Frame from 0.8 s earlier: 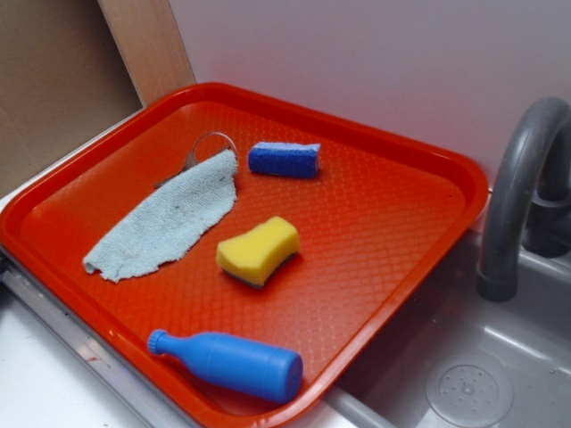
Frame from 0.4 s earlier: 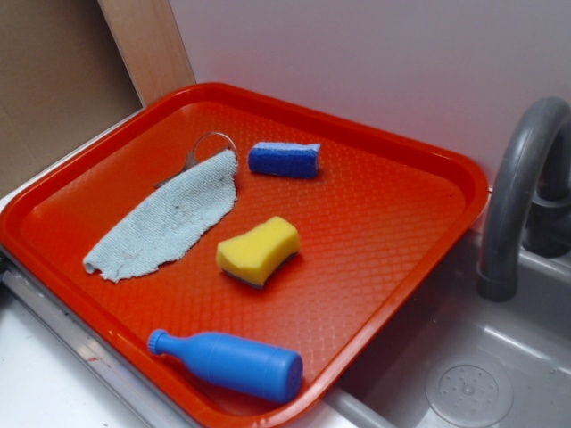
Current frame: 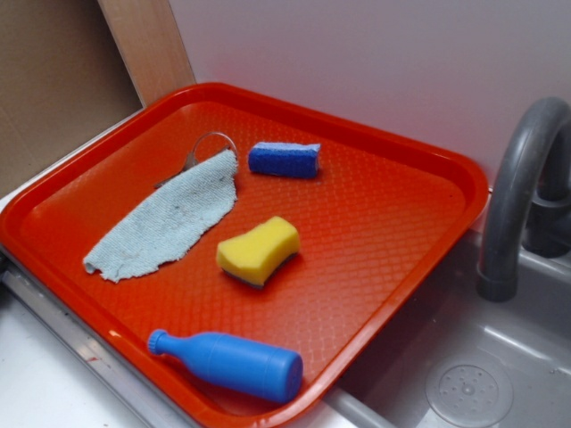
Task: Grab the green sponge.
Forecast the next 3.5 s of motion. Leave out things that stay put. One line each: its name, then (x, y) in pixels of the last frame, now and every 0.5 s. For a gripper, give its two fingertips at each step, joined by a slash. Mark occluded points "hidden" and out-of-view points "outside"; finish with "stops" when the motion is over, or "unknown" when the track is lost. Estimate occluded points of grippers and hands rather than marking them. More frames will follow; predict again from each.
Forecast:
yellow sponge with green scouring pad: (259, 252) (259, 252) (259, 252) (259, 252) (259, 252) (227, 203) (196, 154) (170, 115)
robot's right gripper: outside outside/(17, 14) (92, 30)/(116, 43) (186, 107)/(221, 121) (233, 154)/(274, 173) (245, 195)/(285, 221) (238, 185)/(261, 202) (127, 34)/(143, 39)

